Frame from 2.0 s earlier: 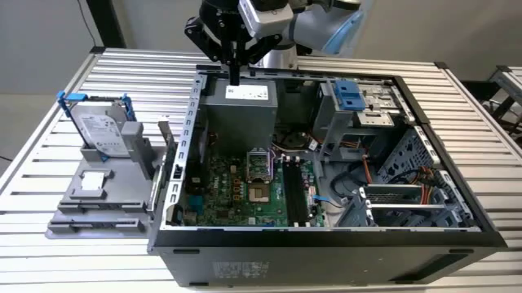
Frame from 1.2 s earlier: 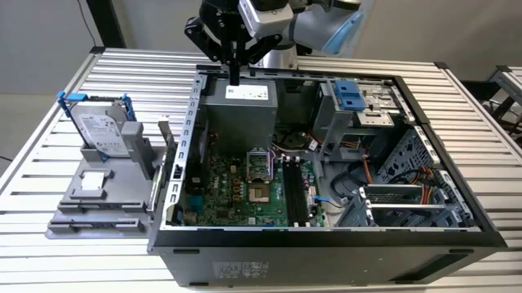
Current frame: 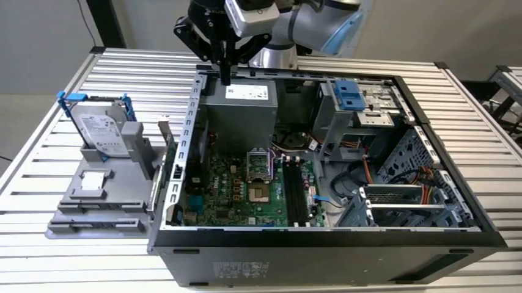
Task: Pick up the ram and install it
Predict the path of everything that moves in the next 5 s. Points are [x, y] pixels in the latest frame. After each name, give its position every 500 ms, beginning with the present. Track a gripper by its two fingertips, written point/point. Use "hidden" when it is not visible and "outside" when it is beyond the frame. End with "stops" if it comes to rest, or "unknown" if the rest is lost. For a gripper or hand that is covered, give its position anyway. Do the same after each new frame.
gripper: [227, 82]/[227, 82] [222, 82]/[222, 82] [216, 82]/[216, 82] [209, 81]/[209, 81] [200, 81]/[200, 81] [189, 81]/[189, 81] [179, 81]/[179, 81] [169, 81]/[169, 81] [160, 81]/[160, 81] [151, 81]/[151, 81] [142, 80]/[142, 80]

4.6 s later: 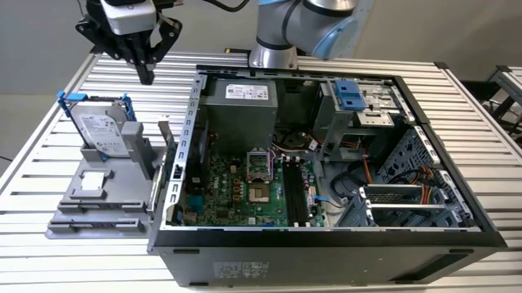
gripper: [149, 80]/[149, 80] [140, 80]/[140, 80] [132, 80]/[132, 80] [123, 80]/[123, 80] [114, 80]/[114, 80] [106, 80]/[106, 80] [98, 80]/[98, 80] [89, 80]/[89, 80] [79, 80]/[79, 80] [77, 82]/[77, 82] [72, 90]/[72, 90]

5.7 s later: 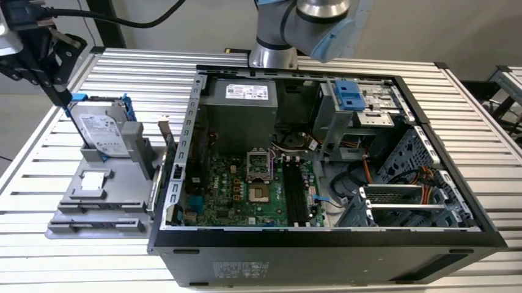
gripper: [65, 101]/[65, 101] [60, 110]/[60, 110] [54, 119]/[54, 119] [49, 127]/[49, 127] [44, 135]/[44, 135] [38, 145]/[38, 145] [33, 151]/[33, 151] stops

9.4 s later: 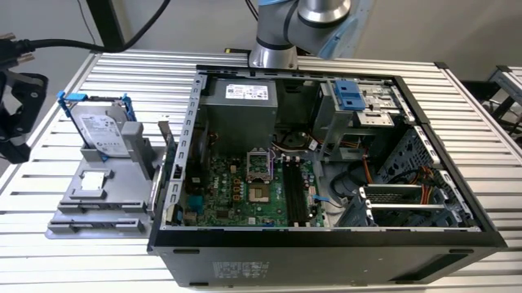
gripper: [23, 156]/[23, 156] [22, 157]/[22, 157] [20, 158]/[20, 158] [18, 159]/[18, 159] stops

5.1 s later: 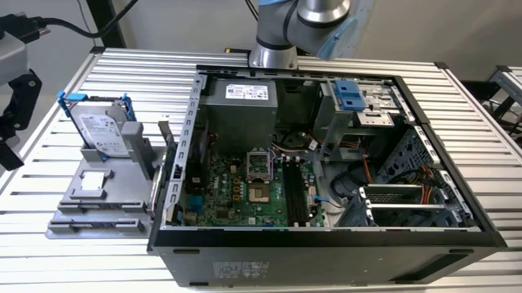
gripper: [16, 162]/[16, 162] [18, 161]/[18, 161] [25, 151]/[25, 151] [28, 144]/[28, 144] stops

